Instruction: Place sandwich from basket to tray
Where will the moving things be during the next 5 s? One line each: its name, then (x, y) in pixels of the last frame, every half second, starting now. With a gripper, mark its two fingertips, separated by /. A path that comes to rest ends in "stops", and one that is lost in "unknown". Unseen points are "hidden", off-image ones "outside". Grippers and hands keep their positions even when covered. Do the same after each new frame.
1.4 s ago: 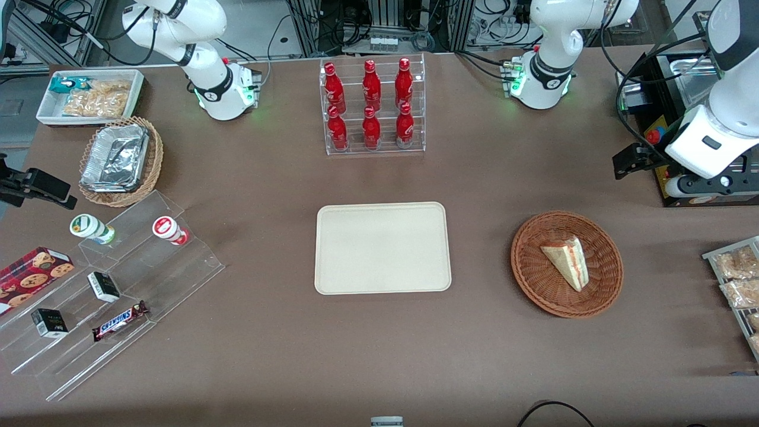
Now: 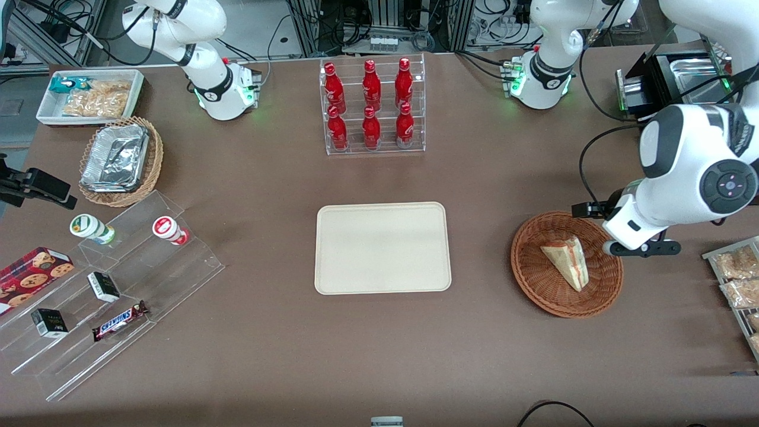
wrapped triangular sandwich: (567, 261) (567, 261) (567, 261) (567, 261) (567, 261) (569, 259) (535, 259) (472, 261) (418, 257) (389, 249) (388, 249)
gripper: (578, 214)/(617, 213) (570, 229)/(607, 222) (568, 251)/(596, 232) (562, 259)/(584, 237) (557, 259)/(575, 242) (566, 254)/(571, 250) (541, 241)/(546, 239) (471, 240)/(476, 239) (416, 240)/(421, 239) (387, 232)/(392, 231) (385, 234)/(390, 233)

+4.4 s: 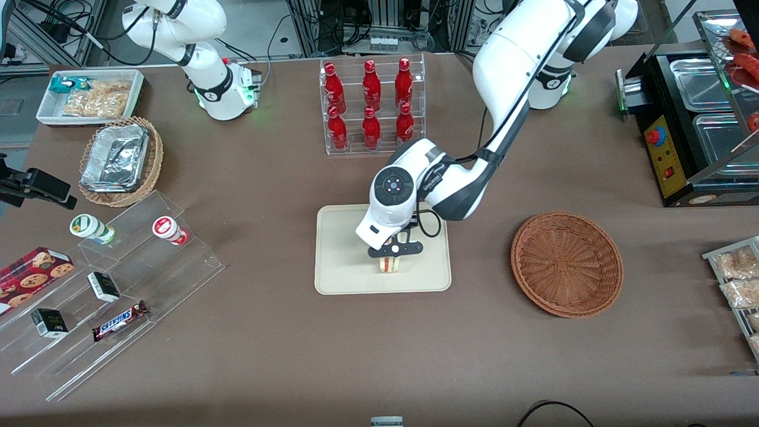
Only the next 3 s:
gripper: (389, 232)/(394, 232) (385, 234)/(390, 233) (378, 235)/(396, 232) (369, 232)/(403, 225) (422, 229)/(458, 219) (486, 237)/(525, 230) (541, 207)/(583, 205)

